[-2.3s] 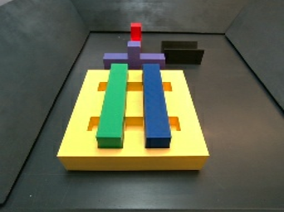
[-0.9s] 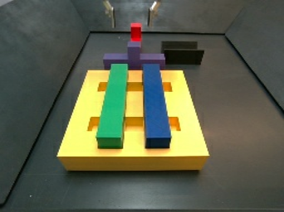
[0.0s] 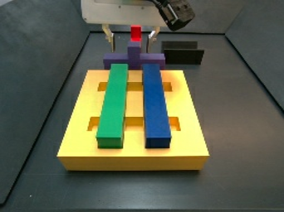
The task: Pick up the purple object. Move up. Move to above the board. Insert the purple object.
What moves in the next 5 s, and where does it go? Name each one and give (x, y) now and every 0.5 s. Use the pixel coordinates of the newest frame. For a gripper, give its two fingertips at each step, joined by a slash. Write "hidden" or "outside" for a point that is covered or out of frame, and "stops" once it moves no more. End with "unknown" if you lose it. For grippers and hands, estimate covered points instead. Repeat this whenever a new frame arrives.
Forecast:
purple three-legged block: (134, 61) (130, 60) (128, 58) (127, 58) (128, 56) (126, 30) (123, 6) (130, 0) (138, 0) (137, 15) (138, 51)
robot gripper: (113, 52)/(147, 53) (123, 55)/(138, 56) (121, 54)/(136, 54) (120, 54)/(135, 54) (120, 51)/(136, 52) (118, 23)/(135, 24) outside outside outside (120, 3)/(153, 3) (121, 42)/(153, 43)

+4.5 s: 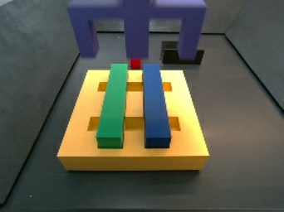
purple three-legged block: (137, 15) (138, 51) (138, 81) (137, 87) (130, 88) (129, 88) (135, 88) (135, 82) (137, 85) (138, 88) (134, 88)
robot gripper: (120, 3)/(153, 3) (121, 42)/(153, 43) (122, 75)/(153, 76) (121, 82)/(152, 83) (114, 83)/(144, 84) (113, 83)/(143, 84) (119, 83)/(149, 83) (119, 77)/(150, 77) (122, 80)/(152, 80) (123, 83)/(153, 83) (119, 83)/(148, 83)

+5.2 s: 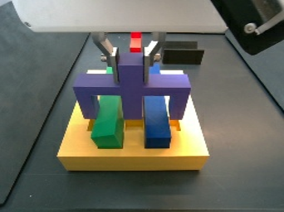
purple three-legged block: (132, 88) (142, 87) (136, 87) (130, 86) (129, 86) (130, 88) (131, 90) (132, 95) (134, 101) (134, 105) (134, 110)
robot gripper: (117, 83)/(146, 83) (127, 82)/(157, 82) (121, 82)/(151, 82) (115, 81)/(144, 82) (114, 81)/(143, 82) (114, 83)/(144, 84) (116, 85)/(145, 86) (118, 90)/(146, 91) (121, 97)/(148, 97) (121, 101)/(147, 101) (121, 106)/(147, 106)

